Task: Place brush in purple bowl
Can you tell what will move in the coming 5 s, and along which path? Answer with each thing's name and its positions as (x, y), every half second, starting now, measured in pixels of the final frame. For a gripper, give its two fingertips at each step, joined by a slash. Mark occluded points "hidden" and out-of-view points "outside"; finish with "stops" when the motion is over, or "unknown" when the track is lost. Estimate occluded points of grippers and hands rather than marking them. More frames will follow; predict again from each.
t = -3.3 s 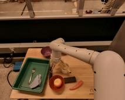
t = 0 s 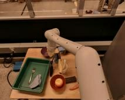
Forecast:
robot's right gripper: (50, 58)/(48, 57) (57, 58)/(49, 53) (58, 60)/(48, 53) (58, 61)/(48, 54) (57, 62)/(48, 55) (56, 62)/(50, 58) (58, 63)/(49, 57) (58, 63)/(49, 56) (58, 63)/(49, 56) (55, 62)/(51, 59) (54, 61)/(53, 60)

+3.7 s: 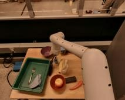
black-handled brush: (52, 65) (51, 65) (51, 64) (51, 64) (51, 63) (51, 63) (50, 62) (50, 62) (50, 61) (52, 58) (52, 55)
robot's right gripper: (58, 63)/(49, 56) (57, 63)/(50, 57) (54, 61)/(52, 60) (53, 61)/(53, 60) (53, 59)/(53, 58) (52, 58)/(52, 57) (53, 59)/(50, 56) (52, 58)/(50, 56) (52, 58)/(49, 55) (53, 54)/(53, 53) (55, 50)/(54, 50)

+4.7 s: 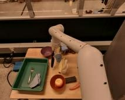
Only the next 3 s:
black-handled brush: (53, 57) (51, 54) (48, 51) (45, 48) (42, 49) (40, 49) (41, 48)
robot's right gripper: (54, 53)/(54, 52) (55, 48)/(55, 48) (53, 46)/(53, 45) (50, 46)/(49, 45) (47, 46)/(47, 46) (46, 48)/(45, 45) (46, 50)/(46, 43)

